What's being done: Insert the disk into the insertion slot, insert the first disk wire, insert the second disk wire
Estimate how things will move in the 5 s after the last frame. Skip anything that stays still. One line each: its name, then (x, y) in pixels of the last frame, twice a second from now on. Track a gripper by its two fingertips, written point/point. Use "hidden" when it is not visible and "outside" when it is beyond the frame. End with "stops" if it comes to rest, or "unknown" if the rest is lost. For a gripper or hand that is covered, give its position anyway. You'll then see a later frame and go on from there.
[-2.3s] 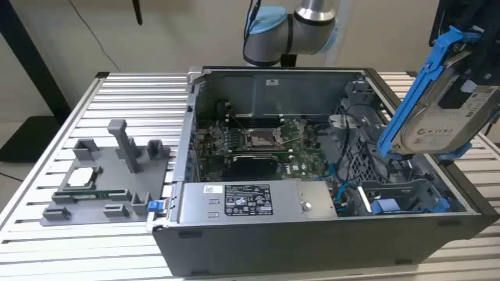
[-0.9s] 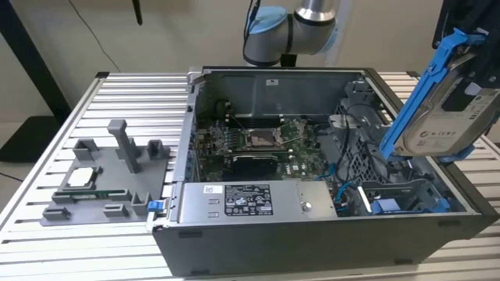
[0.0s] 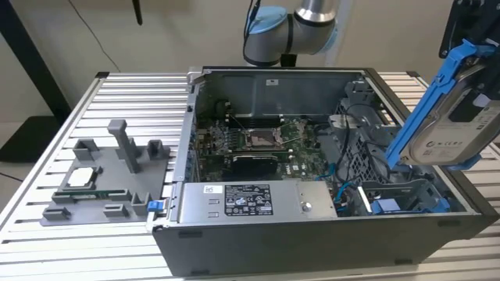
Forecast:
hard disk in blue caddy: (466, 113) (465, 118) (464, 123) (460, 130) (456, 136) (452, 142) (448, 147) (445, 152) (441, 156) (438, 159) (435, 162)
gripper: (450, 111)/(450, 111) (451, 115)/(451, 115) (449, 119)/(449, 119) (444, 126)/(444, 126) (440, 131)/(440, 131) (437, 136)/(437, 136) (433, 140)/(433, 140) (430, 144)/(430, 144) (427, 148)/(427, 148) (424, 152)/(424, 152) (421, 155)/(421, 155)

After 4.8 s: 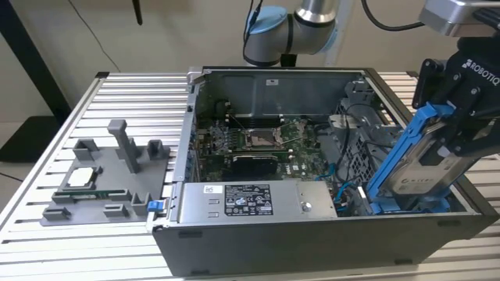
hard disk in blue caddy: (436, 162) (434, 164) (432, 164) (433, 163) (434, 162) (435, 160) (435, 160) (430, 161) (426, 162) (423, 166) (418, 172)
gripper: (422, 153)/(422, 153) (420, 156)/(420, 156) (418, 159)/(418, 159) (418, 158)/(418, 158) (423, 153)/(423, 153) (426, 151)/(426, 151) (423, 152)/(423, 152) (419, 154)/(419, 154) (415, 156)/(415, 156) (411, 159)/(411, 159) (409, 162)/(409, 162)

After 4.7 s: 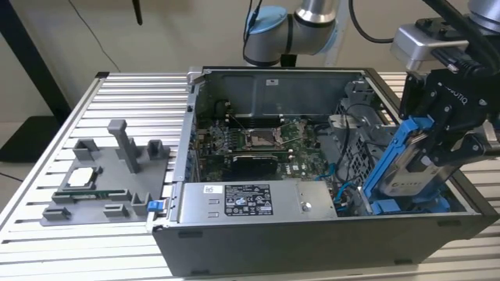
hard disk in blue caddy: (422, 167) (416, 175) (412, 181) (411, 183) (411, 183) (411, 180) stops
gripper: (410, 160)/(410, 160) (409, 162)/(409, 162) (409, 162)/(409, 162) (409, 162)/(409, 162) (409, 161)/(409, 161) (406, 158)/(406, 158) (405, 158)/(405, 158) (396, 129)/(428, 178) (398, 123)/(429, 172) (407, 152)/(407, 152) (407, 152)/(407, 152)

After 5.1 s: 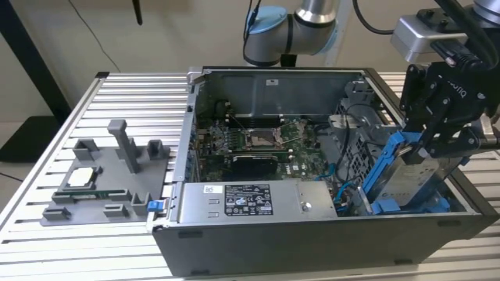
hard disk in blue caddy: (411, 177) (395, 200) (386, 213) stops

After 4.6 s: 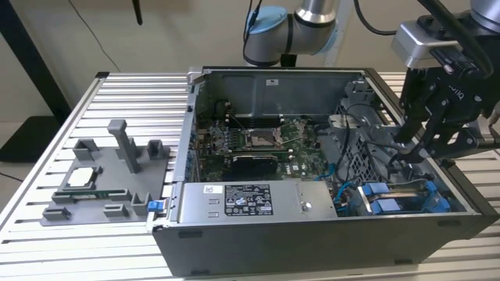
gripper: (407, 150)/(407, 150) (408, 152)/(408, 152) (409, 153)/(409, 153) (408, 153)/(408, 153) (409, 155)/(409, 155) (406, 145)/(417, 162) (399, 128)/(430, 175) (394, 129)/(423, 177) (396, 126)/(426, 174) stops

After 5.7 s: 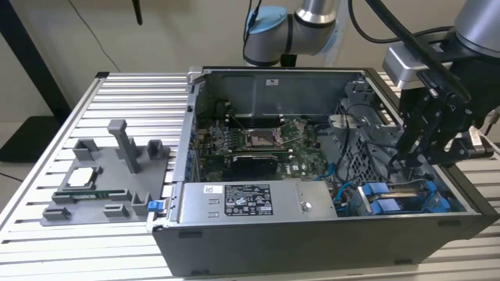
gripper: (407, 155)/(407, 155) (408, 155)/(408, 155) (408, 155)/(408, 155) (409, 157)/(409, 157) (418, 160)/(418, 160) (428, 163)/(428, 163) (435, 165)/(435, 165) (438, 167)/(438, 167) (439, 169)/(439, 169) (439, 171)/(439, 171) (433, 174)/(433, 174)

